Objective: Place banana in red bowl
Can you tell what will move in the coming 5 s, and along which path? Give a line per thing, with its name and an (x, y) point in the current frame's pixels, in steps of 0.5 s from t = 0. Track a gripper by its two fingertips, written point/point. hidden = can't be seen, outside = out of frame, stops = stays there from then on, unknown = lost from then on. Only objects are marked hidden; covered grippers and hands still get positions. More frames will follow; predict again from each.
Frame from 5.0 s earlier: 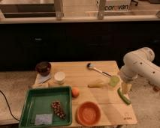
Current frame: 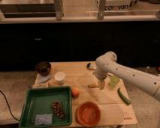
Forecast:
robot's right gripper: (99, 88)/(93, 74) (98, 88)/(92, 74) (99, 89)/(94, 75) (99, 90)/(94, 76) (99, 90)/(94, 76) (100, 91)/(95, 77) (100, 91)/(95, 77) (100, 92)/(95, 78) stops

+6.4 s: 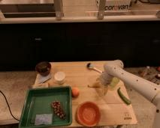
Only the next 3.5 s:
yellow banana: (98, 84) (98, 84) (99, 84) (100, 83) (101, 83) (101, 83) (102, 82) (103, 82)
robot's right gripper: (101, 94)/(96, 80) (100, 94)/(95, 82) (98, 90)/(96, 86) (98, 88)/(97, 87) (98, 88)/(98, 87) (100, 86)/(99, 85) (102, 85)/(100, 81) (102, 83)/(101, 81)

